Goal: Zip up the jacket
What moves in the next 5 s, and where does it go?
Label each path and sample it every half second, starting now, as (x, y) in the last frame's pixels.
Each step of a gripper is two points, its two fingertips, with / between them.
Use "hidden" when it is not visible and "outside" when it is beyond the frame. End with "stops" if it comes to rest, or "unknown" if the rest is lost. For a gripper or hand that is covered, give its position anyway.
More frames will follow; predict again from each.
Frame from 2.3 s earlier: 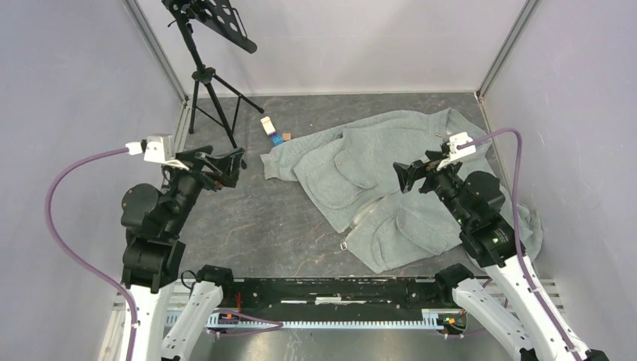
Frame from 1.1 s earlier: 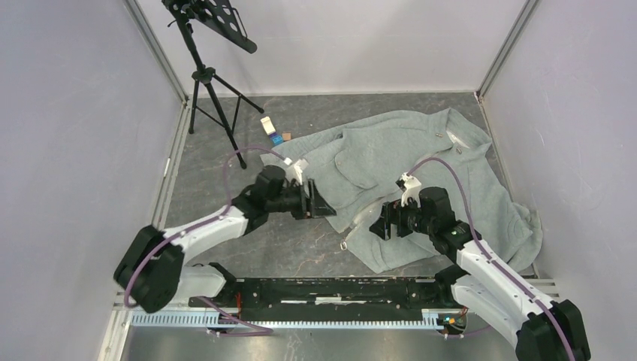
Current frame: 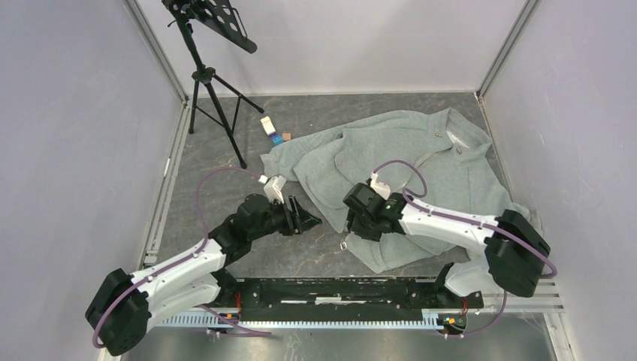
robot's left gripper: (310, 221)/(320, 220) (305, 225)/(318, 225) (301, 230)/(316, 230) (310, 235)/(324, 232) (327, 235)/(337, 229) (338, 220)/(347, 216) (353, 220)/(360, 216) (364, 225)/(365, 220) (356, 228)/(364, 228) (354, 232)/(364, 232) (353, 232)/(360, 233)
robot's right gripper: (347, 230)/(363, 235) (348, 231)/(360, 235) (353, 237)/(359, 239) (360, 238)/(360, 238) (356, 231)/(356, 231) (358, 222)/(358, 222) stops

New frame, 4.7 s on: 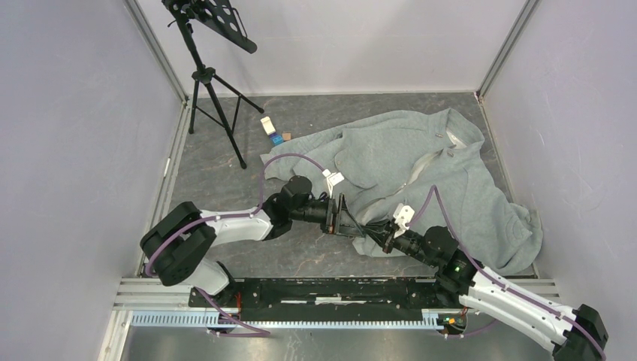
robot's left gripper: (356, 235)/(365, 235) (351, 233)/(356, 234) (355, 245)/(362, 249) (337, 222)/(350, 223) (348, 211)/(355, 213) (357, 217)/(359, 218) (356, 223)/(356, 223) (346, 224)/(346, 224) (347, 232)/(347, 232) stops
robot's right gripper: (359, 226)/(359, 226) (360, 225)/(360, 225) (363, 220)/(363, 220) (365, 209)/(365, 209) (361, 212)/(361, 212) (360, 213)/(360, 213) (357, 219)/(361, 213) (359, 220)/(374, 214) (355, 222)/(364, 226) (354, 226)/(358, 231) (354, 224)/(356, 228)

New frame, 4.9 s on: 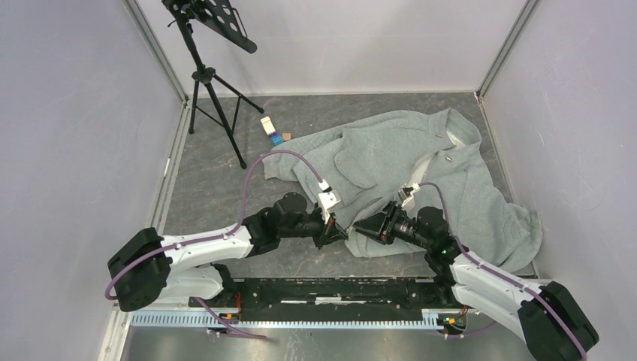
robot's left gripper: (347, 235)/(347, 235) (348, 235)/(348, 235) (349, 235)/(349, 235) (350, 236)/(350, 236) (344, 231)/(353, 245) (328, 215)/(345, 220) (341, 212)/(353, 217) (341, 218)/(349, 224) (338, 220)/(346, 226) (342, 221)/(342, 222) (350, 211)/(350, 211)
robot's right gripper: (354, 224)/(356, 228) (353, 225)/(355, 228) (353, 225)/(354, 227) (353, 226)/(353, 226) (358, 225)/(358, 225) (364, 227)/(364, 227) (387, 209)/(387, 209) (390, 213)/(390, 213) (391, 213)/(391, 213) (390, 214)/(390, 214) (389, 217)/(389, 217)

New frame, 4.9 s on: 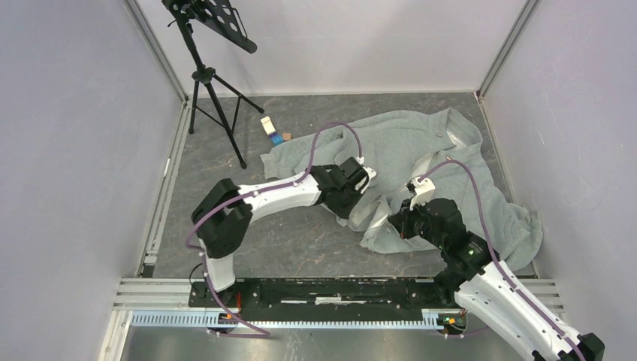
robot's left gripper: (347, 216)/(347, 216) (350, 205)/(350, 205) (349, 189)/(349, 189) (347, 184)/(347, 184) (349, 182)/(349, 182) stops
robot's right gripper: (389, 217)/(389, 217) (377, 216)/(377, 216) (359, 214)/(359, 214) (365, 199)/(365, 199) (366, 188)/(366, 188) stops

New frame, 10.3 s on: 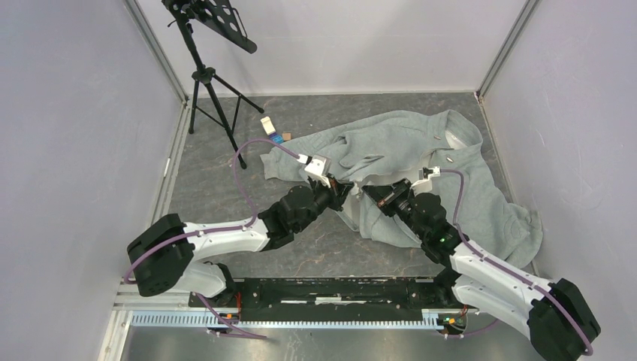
robot's left gripper: (353, 182)/(353, 182) (353, 185)/(353, 185) (355, 185)/(355, 185) (355, 188)/(355, 188) (359, 194)/(359, 194) (357, 200)/(357, 200) (334, 199)/(351, 200) (334, 219)/(339, 209) (343, 219)/(346, 208) (350, 213)/(351, 210) (348, 210)/(348, 210)
robot's right gripper: (364, 187)/(364, 187) (366, 190)/(366, 190) (367, 189)/(367, 189) (368, 193)/(368, 193) (369, 192)/(369, 192) (367, 198)/(367, 198) (362, 204)/(362, 204) (361, 209)/(361, 209) stops

